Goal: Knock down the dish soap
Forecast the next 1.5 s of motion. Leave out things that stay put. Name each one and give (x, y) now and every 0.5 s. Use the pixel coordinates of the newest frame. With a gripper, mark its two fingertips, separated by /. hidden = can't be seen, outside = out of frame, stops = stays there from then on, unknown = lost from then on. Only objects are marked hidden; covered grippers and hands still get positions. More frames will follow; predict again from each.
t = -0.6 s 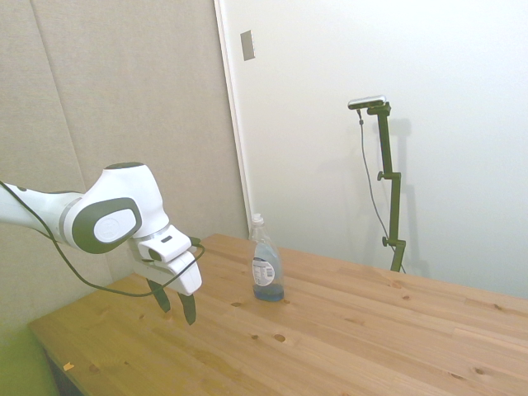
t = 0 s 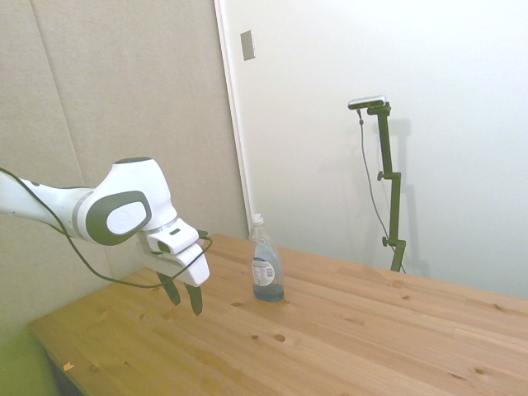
gripper: (198, 309)/(178, 299) (221, 286)/(211, 282) (246, 272)/(243, 271) (260, 254)/(260, 254)

